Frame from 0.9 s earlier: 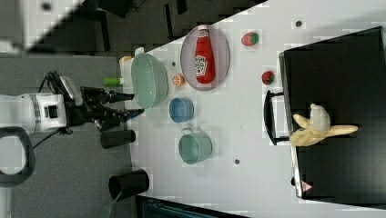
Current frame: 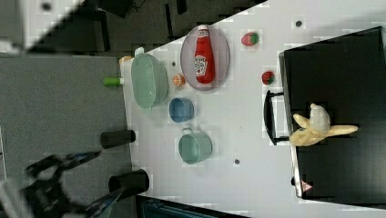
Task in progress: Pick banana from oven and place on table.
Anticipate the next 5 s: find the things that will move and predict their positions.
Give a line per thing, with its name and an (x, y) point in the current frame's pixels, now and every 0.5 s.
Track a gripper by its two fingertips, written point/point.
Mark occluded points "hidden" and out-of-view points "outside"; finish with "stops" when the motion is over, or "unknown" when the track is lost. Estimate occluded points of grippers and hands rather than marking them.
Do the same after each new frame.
plush peeled banana: (317, 127) (317, 127) (317, 127) (312, 123) (308, 120) (261, 128) (193, 143) (126, 137) (139, 134) (172, 133) (205, 133)
black two-finger robot gripper: (101, 153)/(123, 190) (190, 136)/(213, 172) (273, 121)/(297, 155) (287, 119)/(302, 144) (300, 116)/(308, 132) (259, 125)/(267, 138) (193, 139)/(203, 151) (128, 133)/(137, 143) (141, 129)/(149, 141) (173, 128)/(181, 141) (205, 126)/(214, 142)

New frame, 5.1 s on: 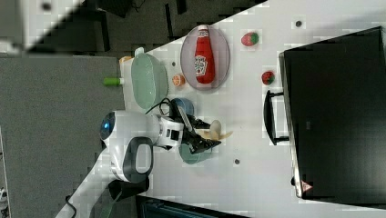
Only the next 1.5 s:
plush peeled banana: (213, 132) (235, 139) (248, 143) (248, 143)
black two-finger robot gripper: (212, 126)/(221, 142) (173, 119)/(185, 141) (136, 119)/(150, 147) (102, 130)/(118, 162)

